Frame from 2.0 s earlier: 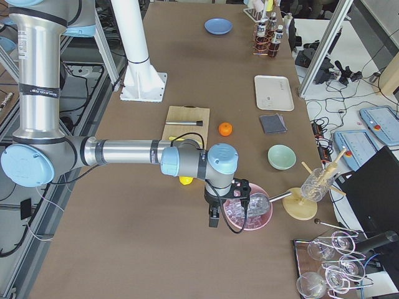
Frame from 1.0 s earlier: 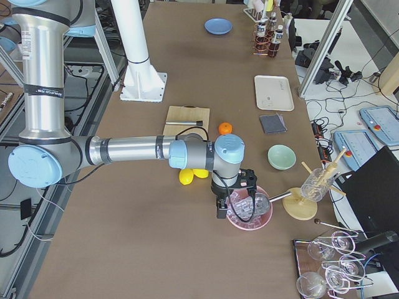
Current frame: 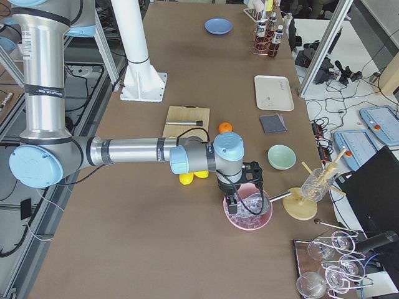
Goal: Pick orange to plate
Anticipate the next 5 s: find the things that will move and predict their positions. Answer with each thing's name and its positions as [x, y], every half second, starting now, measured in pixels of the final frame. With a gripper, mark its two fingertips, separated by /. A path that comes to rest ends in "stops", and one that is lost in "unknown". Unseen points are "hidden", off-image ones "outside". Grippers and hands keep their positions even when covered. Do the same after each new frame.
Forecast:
robot's left gripper: outside outside outside outside/[230, 3] [224, 7]/[221, 11] [220, 11]/[217, 14] [220, 14]/[217, 17] [221, 17]/[218, 20] stops
robot's right gripper: [227, 189]/[231, 211] [229, 193]/[235, 214] [233, 188]/[239, 209] [236, 166]/[239, 185] [232, 156]/[235, 173] stops

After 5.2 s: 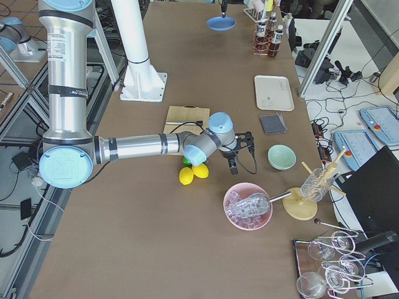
blue plate: [221, 24] [223, 38] [224, 53] [226, 67] [223, 75] [219, 82] [216, 88] stops
robot's left gripper: [223, 18]/[223, 18] [228, 21]/[228, 21] [228, 42]/[228, 42] [225, 60]/[225, 60] [218, 71]/[218, 71] [217, 75]/[217, 75] [219, 73]/[218, 76] [226, 53]/[224, 58] [233, 24]/[231, 28] [234, 8]/[231, 12] [233, 7]/[230, 11]
robot's right gripper: [233, 155]/[236, 172] [234, 154]/[236, 171] [234, 153]/[236, 170] [233, 153]/[235, 170] [233, 153]/[235, 170] [233, 152]/[235, 169] [234, 145]/[235, 161] [235, 120]/[234, 134] [229, 113]/[229, 126] [228, 115]/[228, 128] [228, 119]/[229, 131]

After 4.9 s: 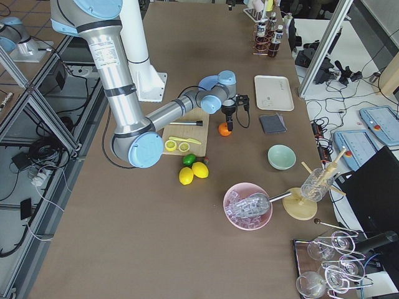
orange: [225, 129] [225, 129] [226, 126] [227, 118] [221, 89] [219, 80] [219, 81] [218, 83] [218, 84] stops
robot's right gripper: [229, 118]/[230, 130] [225, 121]/[226, 133] [225, 122]/[226, 132] [227, 112]/[228, 121] [225, 81]/[223, 89] [215, 70]/[213, 77] [219, 75]/[217, 82] [219, 79]/[218, 87] [218, 82]/[216, 89] [219, 81]/[217, 89] [233, 79]/[232, 90]

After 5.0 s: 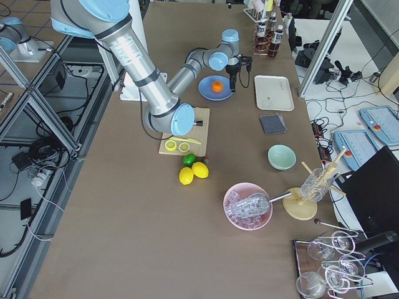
robot's left gripper: [232, 5]/[229, 9] outside/[229, 1] outside outside outside stops
robot's right gripper: [234, 81]/[233, 92] [242, 109]/[244, 122] [243, 142]/[246, 158] [229, 178]/[232, 198] [218, 193]/[220, 214] [215, 197]/[216, 218] stops

